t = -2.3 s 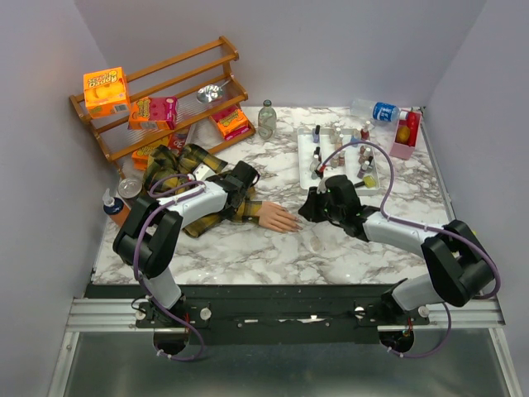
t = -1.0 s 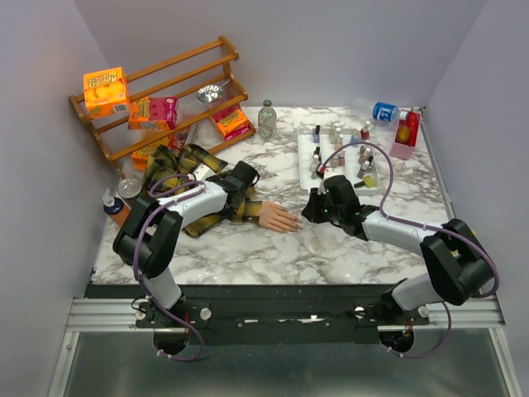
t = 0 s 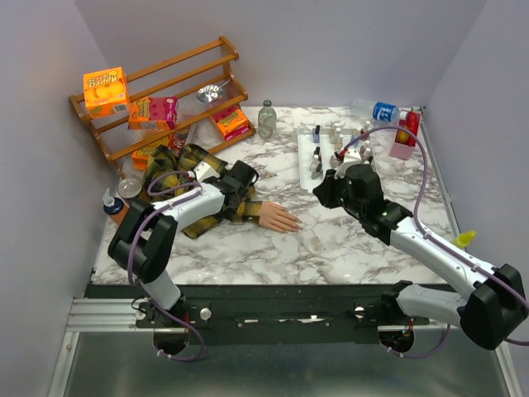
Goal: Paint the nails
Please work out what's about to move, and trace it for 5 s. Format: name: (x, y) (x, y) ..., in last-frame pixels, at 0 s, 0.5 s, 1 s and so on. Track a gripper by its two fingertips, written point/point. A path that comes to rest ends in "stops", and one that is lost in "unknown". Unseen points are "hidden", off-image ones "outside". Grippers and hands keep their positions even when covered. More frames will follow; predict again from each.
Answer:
white nail polish brush cap: (316, 194) (321, 204) (327, 215) (331, 221) (331, 223) (330, 224) (330, 224) (329, 230) (326, 234) stops
robot's left gripper: (218, 211)/(234, 193) (214, 200)/(234, 183) (255, 217)/(279, 229) (290, 233)/(306, 257) (306, 237)/(318, 261) (309, 237)/(320, 260) (311, 235)/(321, 256) (312, 238)/(320, 253) (315, 239)/(320, 248) stops
robot's right gripper: (315, 190)/(318, 189) (322, 199)/(325, 198) (328, 214)/(331, 213) (331, 218)/(334, 218) (331, 220)/(334, 219) (330, 220)/(333, 219) (330, 221)/(333, 220) (329, 224)/(332, 224) (327, 232)/(330, 231) (324, 229)/(326, 228) (323, 228)/(325, 228)

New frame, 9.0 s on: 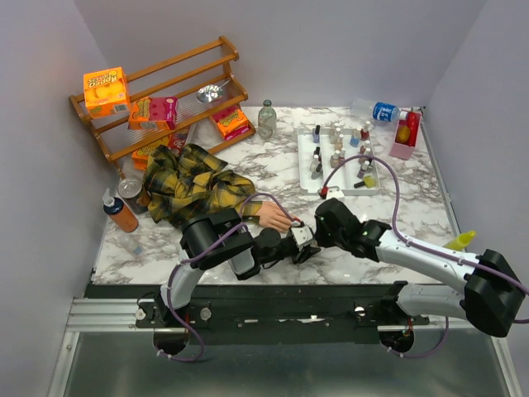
clear nail polish bottle: (315, 244) (315, 244) (315, 244) (315, 244) (315, 244) (315, 244) (315, 244) (315, 238) (324, 203) (335, 172) (333, 174)
robot's left gripper: (316, 239)/(320, 249) (315, 237)/(321, 251) (312, 235)/(320, 256) (300, 225)/(313, 249) (262, 206)/(286, 220) (227, 198)/(254, 201) (221, 199)/(249, 201) stops
robot's right gripper: (317, 235)/(322, 234) (317, 231)/(330, 228) (321, 230)/(336, 228) (320, 225)/(337, 221) (312, 230)/(329, 225) (308, 234)/(323, 229) (311, 242)/(322, 239) (313, 241)/(318, 240) (314, 189)/(318, 188) (335, 169)/(340, 169) (332, 170)/(336, 170)

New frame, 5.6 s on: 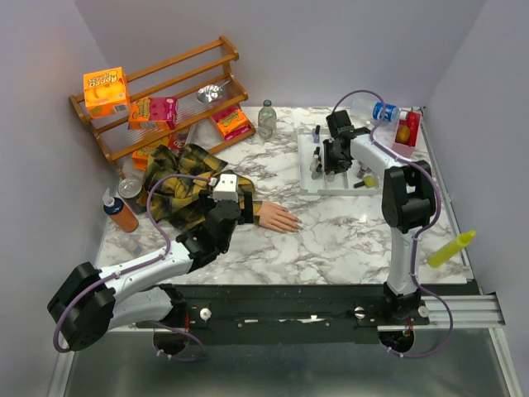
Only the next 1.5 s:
robot's right gripper: (327, 173)/(334, 173) (327, 168)/(340, 168) (342, 164)/(368, 164) (347, 182)/(372, 181)

